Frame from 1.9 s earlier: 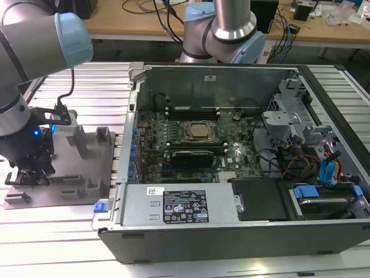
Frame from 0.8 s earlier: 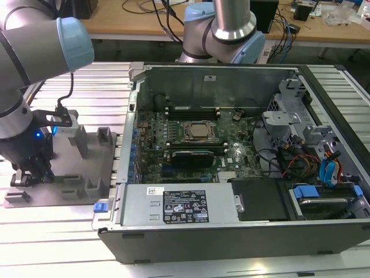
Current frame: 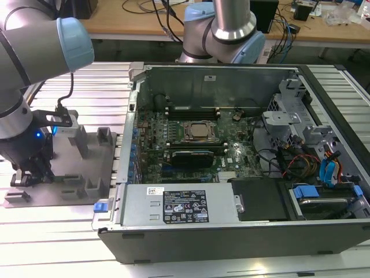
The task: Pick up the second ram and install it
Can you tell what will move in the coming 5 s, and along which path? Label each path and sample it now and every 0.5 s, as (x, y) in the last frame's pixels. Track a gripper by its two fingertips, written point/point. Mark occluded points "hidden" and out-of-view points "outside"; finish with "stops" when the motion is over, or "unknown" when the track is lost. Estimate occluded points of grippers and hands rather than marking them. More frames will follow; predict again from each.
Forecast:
green RAM stick: (49, 180) (49, 180) (48, 179) (48, 178) (46, 175) (44, 172) (42, 170) (40, 167) (37, 164) (35, 160) (33, 158)
black robot gripper: (49, 180)/(49, 178) (49, 180)/(49, 178) (48, 180)/(49, 177) (47, 179)/(48, 177) (46, 176)/(46, 174) (44, 174)/(45, 171) (42, 171)/(43, 169) (40, 168)/(40, 166) (37, 165)/(38, 163) (35, 162)/(35, 160) (32, 159)/(33, 157)

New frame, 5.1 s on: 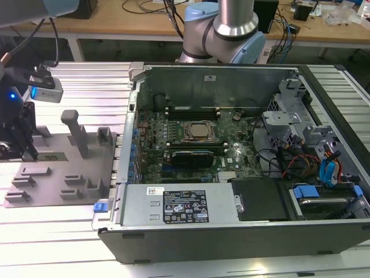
green RAM stick: (32, 157) (30, 155) (28, 152) (25, 148) (22, 144) (18, 139) (14, 135) (10, 130) (6, 125) (4, 120) (2, 116)
black robot gripper: (32, 159)/(32, 156) (30, 157)/(30, 154) (27, 153)/(28, 151) (24, 149)/(25, 147) (21, 146)/(22, 143) (18, 142)/(18, 139) (14, 137)/(14, 135) (10, 133)/(11, 130) (6, 128)/(7, 126) (4, 125)/(5, 123) outside

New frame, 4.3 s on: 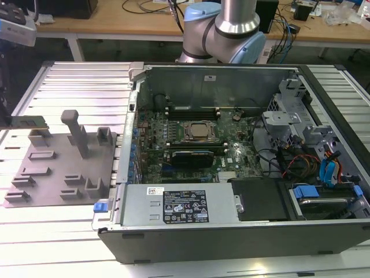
green RAM stick: (4, 122) (3, 117) (2, 113) (0, 108) (6, 106) (17, 106) (27, 105) (52, 105) (68, 105) (84, 105) (95, 105)
black robot gripper: (4, 125)/(5, 123) outside outside outside outside outside (29, 108)/(30, 105) (53, 108)/(54, 105) (69, 108)/(69, 105) (86, 108)/(86, 105) (96, 108)/(97, 105)

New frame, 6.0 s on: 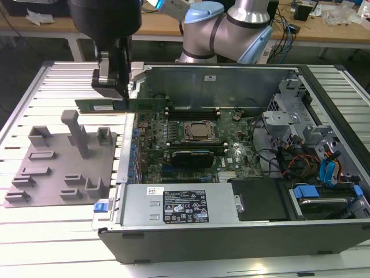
green RAM stick: (120, 105) (127, 105) (137, 103) (150, 101) (164, 100) (180, 104) (196, 107) (205, 111) (208, 115) (208, 117) (209, 119)
black robot gripper: (121, 108)/(121, 105) (128, 108)/(128, 105) (137, 106)/(138, 103) (151, 104)/(151, 101) (165, 103)/(165, 100) (181, 107)/(181, 104) (198, 110)/(198, 107) (206, 113)/(206, 110) (210, 117)/(210, 114) (210, 119)/(210, 116) (210, 120)/(210, 118)

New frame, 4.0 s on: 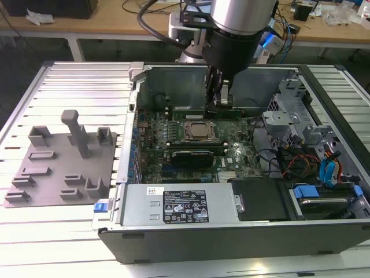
green RAM stick: (208, 115) (208, 117) (209, 119) (209, 120) (209, 122) (209, 123) (208, 125) (207, 128) (207, 131) (206, 135) (206, 137)
black robot gripper: (210, 117)/(210, 114) (210, 119)/(210, 116) (210, 120)/(210, 118) (211, 122)/(211, 119) (211, 124)/(211, 121) (210, 125)/(210, 122) (210, 126)/(210, 123) (208, 130)/(208, 127) (208, 133)/(208, 130) (207, 136)/(207, 134) (207, 138)/(207, 136)

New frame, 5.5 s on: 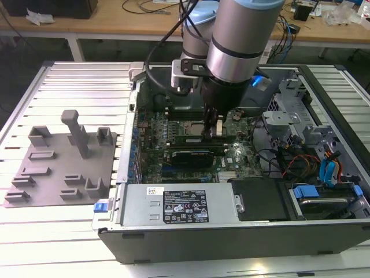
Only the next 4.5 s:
green RAM stick: (205, 140) (204, 142) (203, 144) (203, 145) (203, 147) (202, 148) (201, 148) (201, 144) (200, 142) (199, 141)
black robot gripper: (206, 141)/(206, 138) (206, 143)/(206, 141) (205, 145)/(205, 143) (205, 147)/(205, 144) (204, 148)/(204, 145) (204, 149)/(204, 147) (203, 149)/(203, 146) (202, 145)/(202, 143) (201, 143)/(201, 141) (201, 141)/(201, 139)

